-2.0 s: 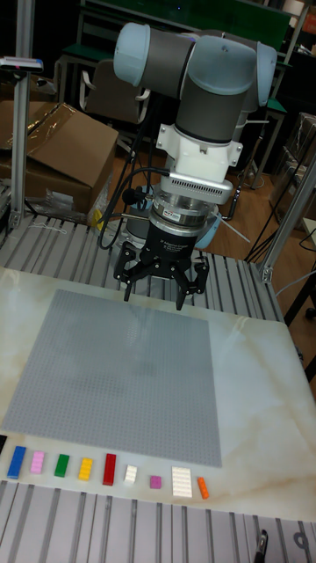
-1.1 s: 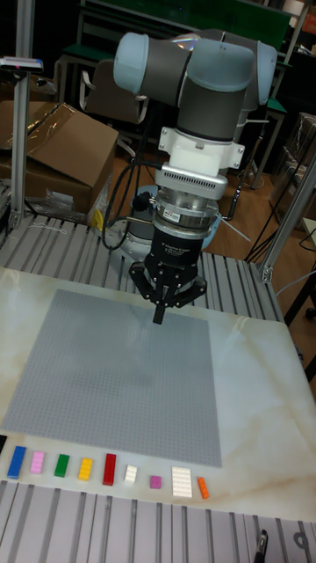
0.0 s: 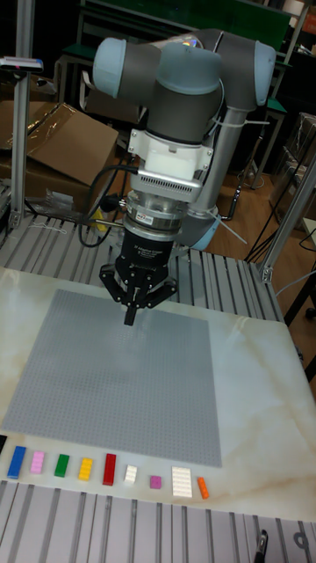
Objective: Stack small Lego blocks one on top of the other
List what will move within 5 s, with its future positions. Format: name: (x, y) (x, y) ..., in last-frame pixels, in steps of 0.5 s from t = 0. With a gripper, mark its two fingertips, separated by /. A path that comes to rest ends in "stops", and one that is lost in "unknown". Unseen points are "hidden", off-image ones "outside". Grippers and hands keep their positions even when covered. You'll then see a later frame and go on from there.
black two-finger gripper: (126, 324)/(131, 325) (122, 326)/(126, 327) (121, 326)/(125, 327) (121, 326)/(125, 327) (121, 326)/(126, 327) (117, 326)/(121, 327) (112, 327)/(117, 328) (108, 327)/(112, 328) (82, 347)/(87, 348) (57, 367)/(62, 368) (50, 373)/(55, 374)

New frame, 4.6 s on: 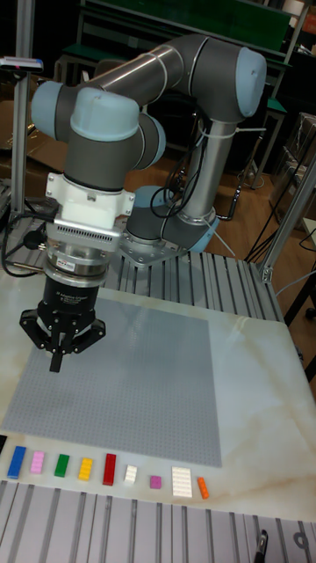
black two-finger gripper: (52, 371)/(57, 372) (49, 374)/(54, 375) (46, 377)/(51, 378) (27, 403)/(32, 404) (7, 429)/(13, 430) (5, 435)/(11, 436) (2, 447)/(4, 448) (0, 454)/(0, 455) (0, 453)/(0, 454) (0, 449)/(1, 451) (0, 445)/(2, 448)

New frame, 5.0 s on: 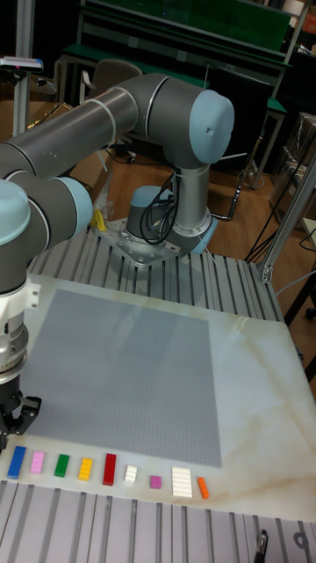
black two-finger gripper: (0, 445)/(2, 448) (0, 449)/(4, 452) (0, 453)/(5, 457) (0, 458)/(4, 462) (0, 460)/(2, 464) (0, 461)/(1, 466) (0, 462)/(1, 466) (0, 463)/(0, 467) (0, 461)/(0, 465) (0, 454)/(1, 457) (3, 448)/(6, 451)

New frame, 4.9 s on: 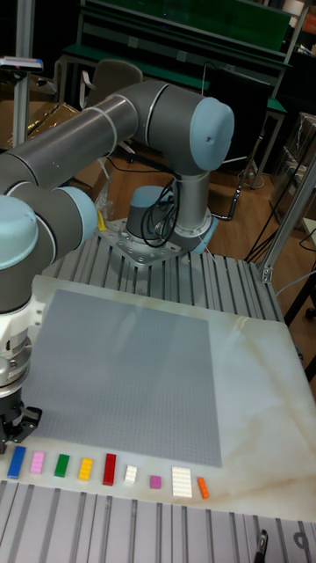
black Lego plate: hidden hidden (41, 424) (58, 422) (76, 419) (81, 420) (77, 422) (74, 425) (72, 422) (75, 420) (79, 417)
black two-finger gripper: (0, 450)/(1, 453) (14, 441)/(26, 445) (28, 432)/(51, 436) (46, 429)/(68, 433) (64, 426)/(86, 431) (68, 426)/(90, 431) (65, 429)/(87, 434) (61, 431)/(83, 436) (59, 430)/(81, 435) (62, 427)/(84, 432) (66, 425)/(88, 429)

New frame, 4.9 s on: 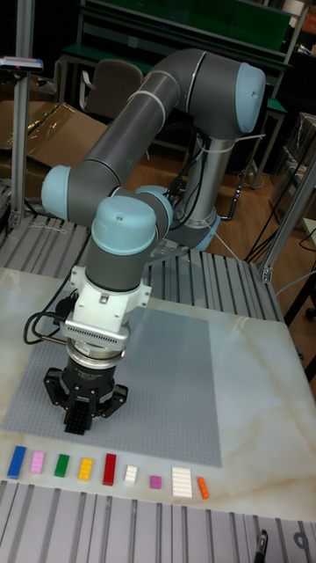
black Lego plate: (78, 418) (81, 415) (84, 413) (83, 414) (82, 416) (80, 417) (83, 420) (86, 423) (86, 425) (85, 427) (84, 429)
black two-finger gripper: (66, 425)/(87, 429) (69, 423)/(90, 426) (71, 420)/(93, 424) (71, 421)/(93, 425) (71, 423)/(93, 427) (71, 425)/(93, 428) (76, 425)/(92, 427) (83, 424)/(91, 426) (84, 428)/(89, 429) (82, 434)/(87, 435) (80, 441)/(85, 442)

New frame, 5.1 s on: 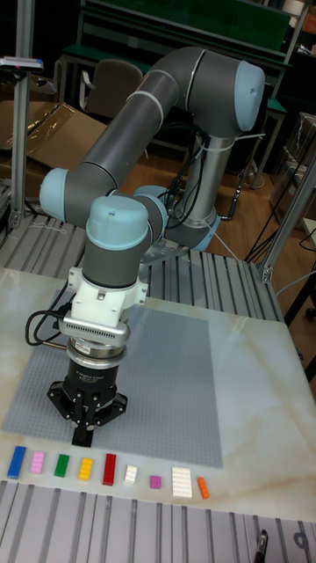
black two-finger gripper: (80, 442)/(84, 443) (81, 438)/(86, 439) (82, 435)/(86, 436) (82, 430)/(87, 430) (83, 424)/(87, 425) (81, 418)/(85, 419) (78, 413)/(83, 414) (62, 406)/(66, 407) (24, 396)/(29, 397) (2, 391)/(6, 392) (1, 396)/(3, 398)

